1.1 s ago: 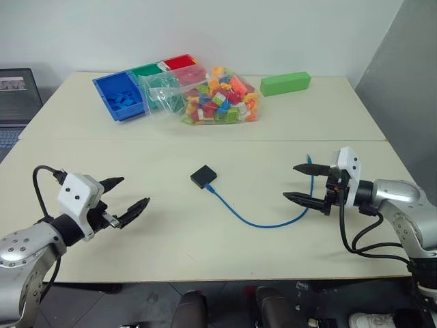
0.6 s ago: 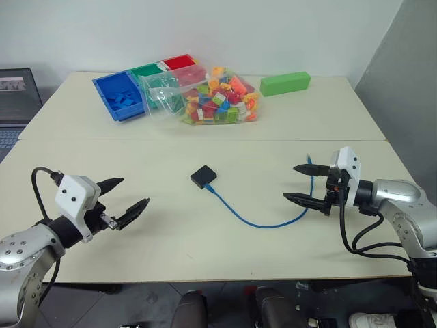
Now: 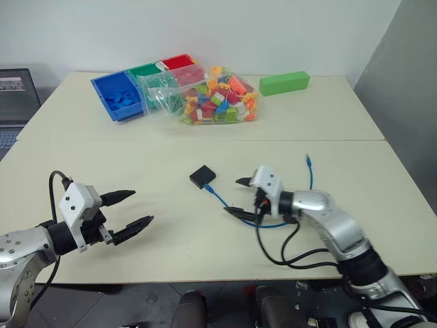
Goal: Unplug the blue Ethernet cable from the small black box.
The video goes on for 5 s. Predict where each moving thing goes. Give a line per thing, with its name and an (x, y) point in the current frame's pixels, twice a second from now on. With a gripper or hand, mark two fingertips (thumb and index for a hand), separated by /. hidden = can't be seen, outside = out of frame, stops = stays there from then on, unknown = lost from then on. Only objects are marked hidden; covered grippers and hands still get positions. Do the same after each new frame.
small black box: (203, 176) (203, 176) (203, 177) (194, 179) (178, 182) (175, 182) (185, 188) (186, 189) (188, 187) stops
blue Ethernet cable: (269, 202) (269, 202) (271, 201) (270, 197) (267, 191) (266, 191) (271, 193) stops
left gripper: (136, 191)/(154, 217) (140, 191)/(156, 216) (140, 187)/(158, 209) (154, 183)/(168, 197) (178, 180)/(182, 184) (177, 182)/(181, 184) (182, 188)/(186, 191) (185, 189)/(188, 192) (185, 187)/(189, 190) stops
right gripper: (235, 181)/(223, 208) (216, 182)/(203, 201) (215, 185)/(208, 193) (210, 185)/(209, 189) (201, 182)/(203, 188) (199, 182)/(201, 188) (207, 189)/(209, 202) (216, 189)/(214, 209) (211, 188)/(206, 201) (205, 187)/(201, 196) (204, 187)/(201, 193)
human hand: outside (429, 193)/(433, 200) (428, 191)/(432, 199) (424, 187)/(429, 195) (417, 184)/(423, 192) (417, 183)/(425, 191) (419, 182)/(427, 190) (421, 184)/(429, 192) (422, 187)/(428, 195) stops

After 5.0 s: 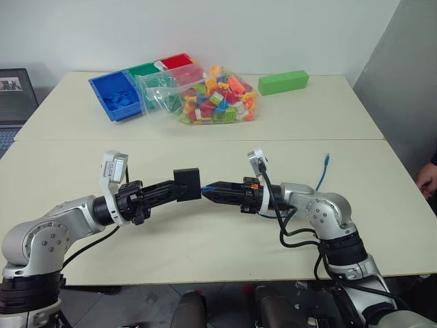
small black box: (187, 184) (188, 185) (191, 187) (194, 187) (195, 187) (196, 188) (196, 190) (194, 192) (182, 189) (179, 176) (159, 171)
blue Ethernet cable: (271, 194) (274, 195) (274, 198) (275, 198) (275, 197) (276, 197) (276, 199) (280, 198) (301, 186) (313, 180) (314, 181)
left gripper: (184, 185)/(188, 188) (184, 185)/(188, 188) (188, 187)/(192, 190) (191, 187)/(195, 190) (192, 187)/(196, 190) (193, 188)/(196, 192) (193, 190)/(197, 193) (191, 192)/(194, 196) (180, 190)/(184, 193) (178, 178)/(182, 180) (156, 171)/(165, 175)
right gripper: (204, 187)/(201, 193) (206, 188)/(204, 192) (213, 190)/(208, 201) (208, 189)/(204, 199) (209, 189)/(206, 197) (211, 192)/(208, 197) (212, 193)/(210, 198) (221, 190)/(219, 194) (255, 163)/(253, 166) (278, 143)/(262, 155) (247, 153)/(234, 172)
human hand: (421, 189)/(427, 198) (421, 188)/(426, 197) (420, 187)/(426, 195) (421, 185)/(428, 193) (422, 185)/(430, 193) (422, 186)/(430, 194) (422, 186)/(429, 194) (423, 188)/(431, 196) (428, 195)/(435, 201) outside outside

